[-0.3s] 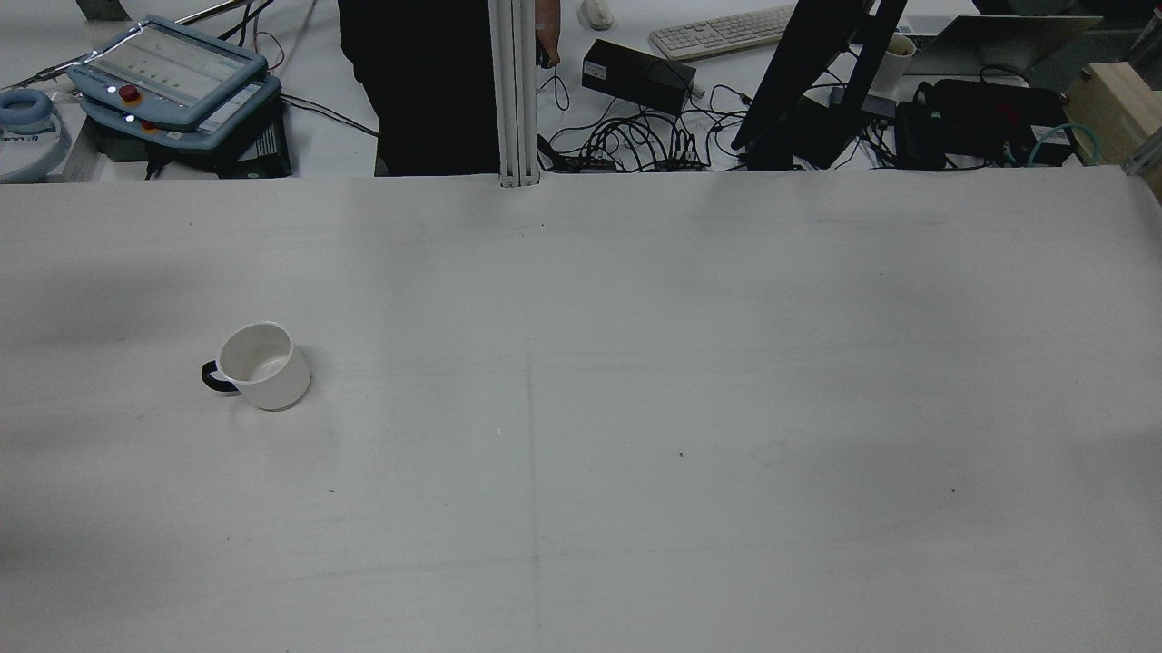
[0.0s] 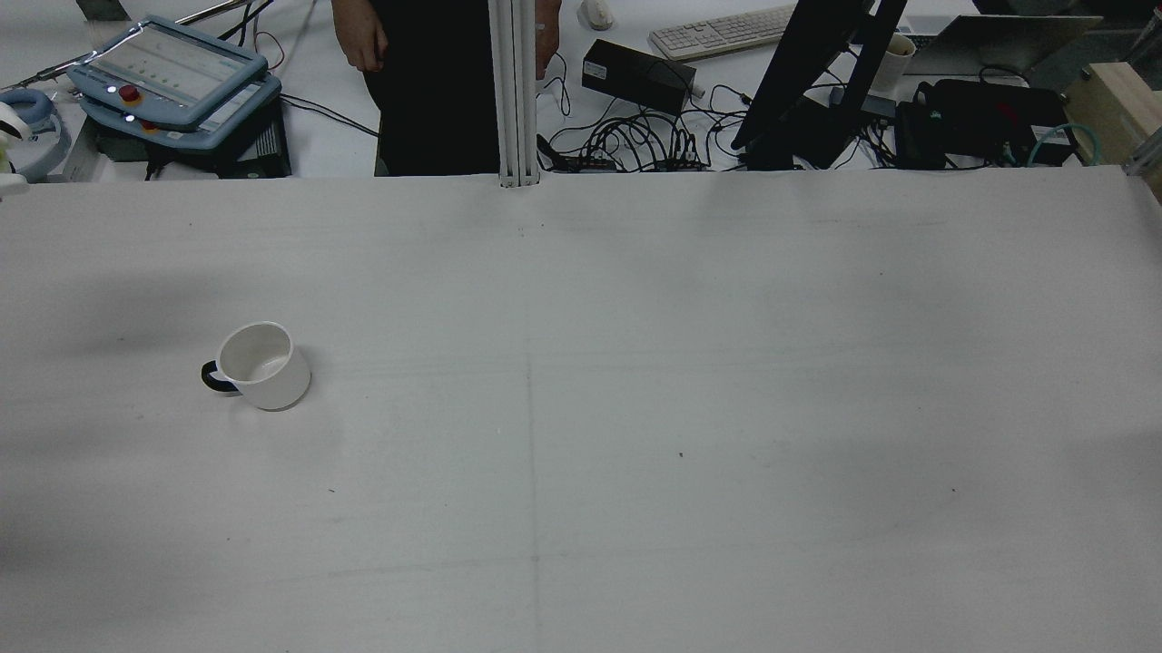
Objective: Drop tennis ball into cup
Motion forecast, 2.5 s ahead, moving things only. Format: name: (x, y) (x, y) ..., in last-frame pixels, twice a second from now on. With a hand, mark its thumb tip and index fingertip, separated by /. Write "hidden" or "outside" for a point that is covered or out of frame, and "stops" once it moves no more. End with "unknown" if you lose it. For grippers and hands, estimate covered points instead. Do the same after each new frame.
yellow tennis ball: (0, 160) (116, 243) (190, 295) (200, 272) (231, 324) (251, 355)
robot hand: (25, 183)/(31, 136) (155, 276)/(169, 228) (239, 337)/(262, 285) (249, 305)/(281, 236) (249, 304)/(277, 218) (249, 303)/(274, 207)

